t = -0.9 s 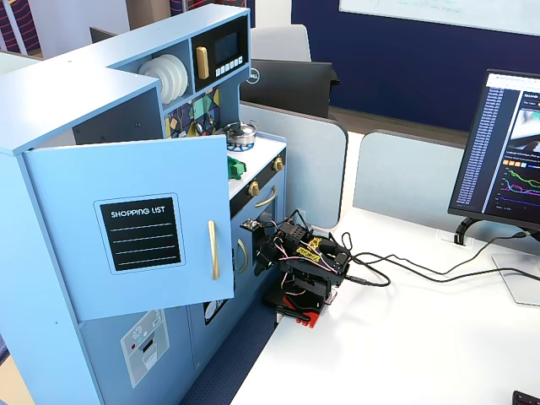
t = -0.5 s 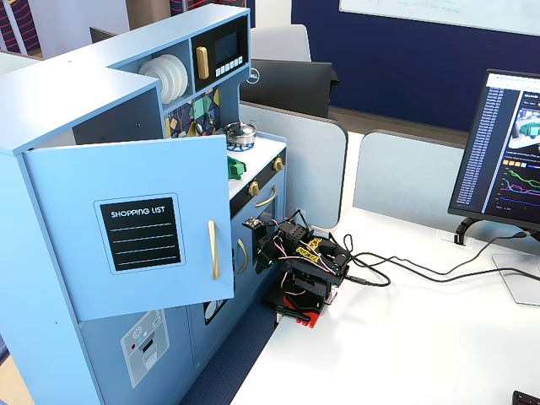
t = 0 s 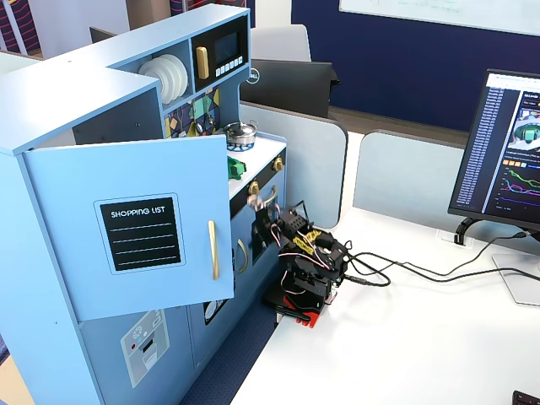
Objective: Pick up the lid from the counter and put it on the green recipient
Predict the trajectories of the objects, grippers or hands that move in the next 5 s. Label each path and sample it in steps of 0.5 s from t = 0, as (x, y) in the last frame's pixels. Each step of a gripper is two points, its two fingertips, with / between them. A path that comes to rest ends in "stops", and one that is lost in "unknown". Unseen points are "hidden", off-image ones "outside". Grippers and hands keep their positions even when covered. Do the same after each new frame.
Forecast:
green toy pan: (223, 161) (223, 161) (223, 161) (222, 161) (222, 160) (219, 150) (203, 135) (183, 140) hidden hidden hidden
black robot gripper: (252, 256)/(256, 253) (238, 200)/(245, 198) (232, 176)/(240, 173) (230, 173)/(239, 169) (229, 171)/(237, 165) (227, 158)/(234, 152) (215, 145)/(221, 139) (200, 151)/(206, 145) (198, 161)/(204, 155) (195, 169)/(202, 163) (197, 172)/(207, 162)

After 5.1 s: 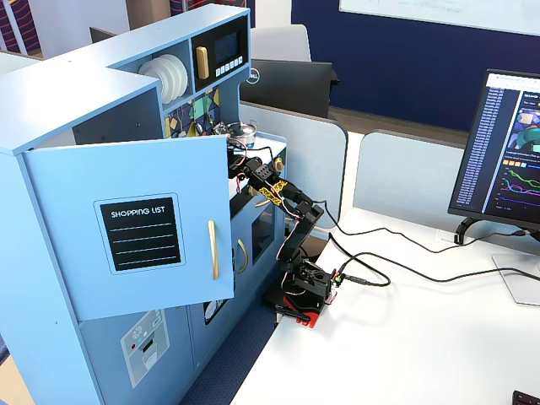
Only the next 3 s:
black robot gripper: (197, 172)/(208, 162) (200, 163)/(210, 154) (217, 197)/(224, 190) (234, 230)/(238, 226) (246, 255)/(249, 252) (254, 273)/(256, 270) (254, 273)/(256, 270)

